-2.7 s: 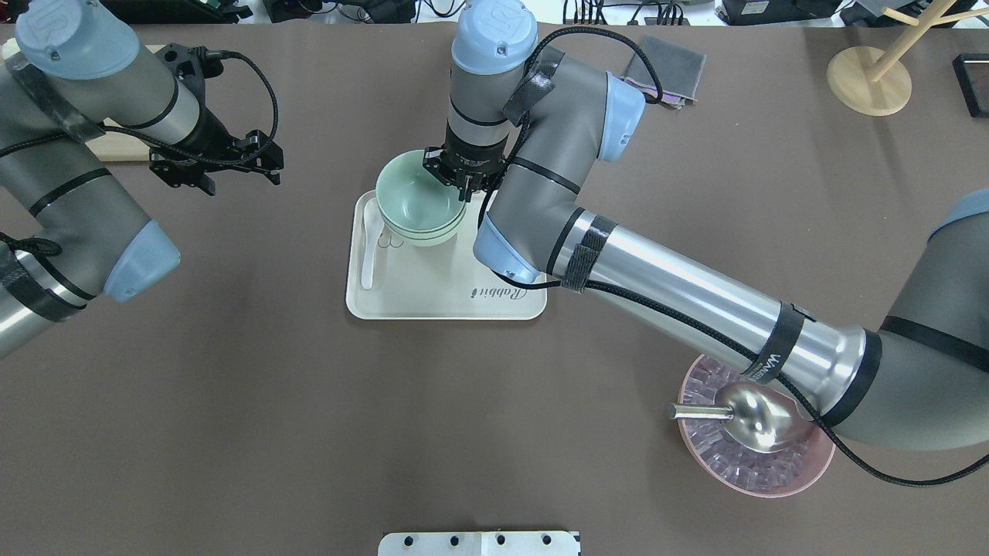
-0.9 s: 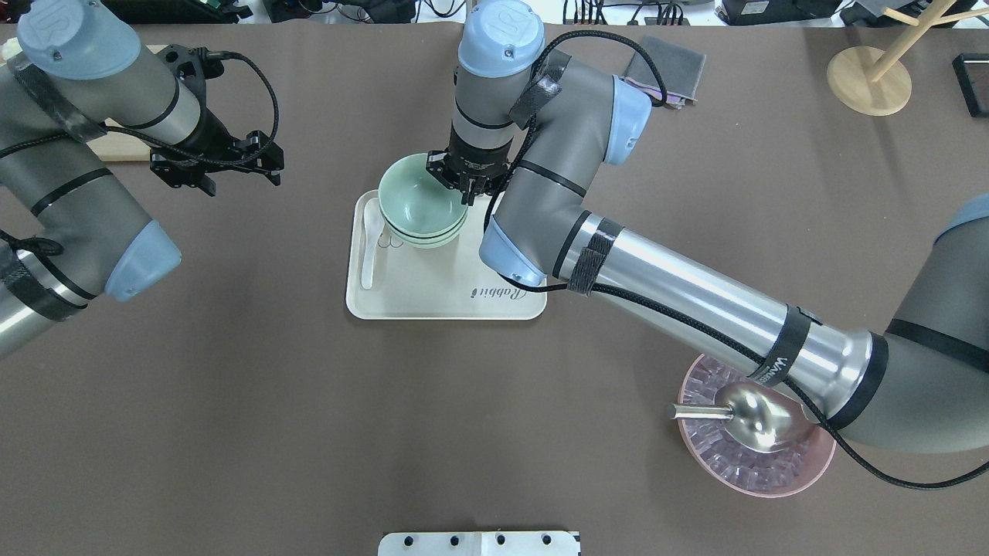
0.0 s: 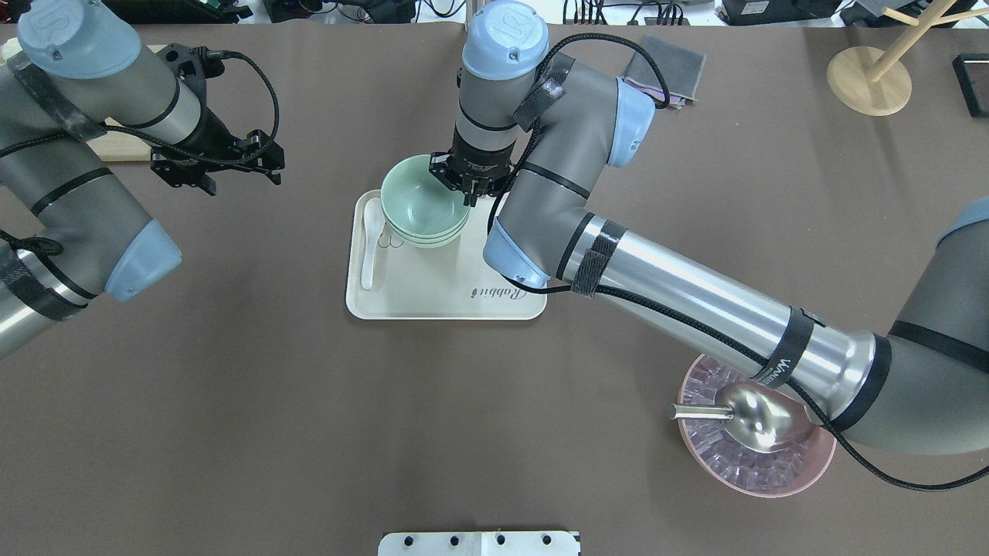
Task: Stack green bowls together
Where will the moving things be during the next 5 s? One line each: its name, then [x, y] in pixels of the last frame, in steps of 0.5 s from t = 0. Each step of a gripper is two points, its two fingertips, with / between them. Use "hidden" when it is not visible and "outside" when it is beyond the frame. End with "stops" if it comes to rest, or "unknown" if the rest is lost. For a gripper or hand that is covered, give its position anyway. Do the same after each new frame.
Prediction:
robot's left gripper: [217, 189]/[276, 180] [217, 190]/[275, 180] [217, 190]/[276, 180] [216, 187]/[275, 177] [199, 182]/[259, 174] [115, 160]/[178, 154] outside/[56, 135] outside outside outside outside
robot's right gripper: [468, 205]/[470, 205] [467, 207]/[469, 207] [453, 205]/[482, 209] [455, 196]/[512, 206] [535, 180]/[594, 194] [657, 159]/[717, 164] [812, 152]/[870, 145] [954, 179]/outside outside outside outside

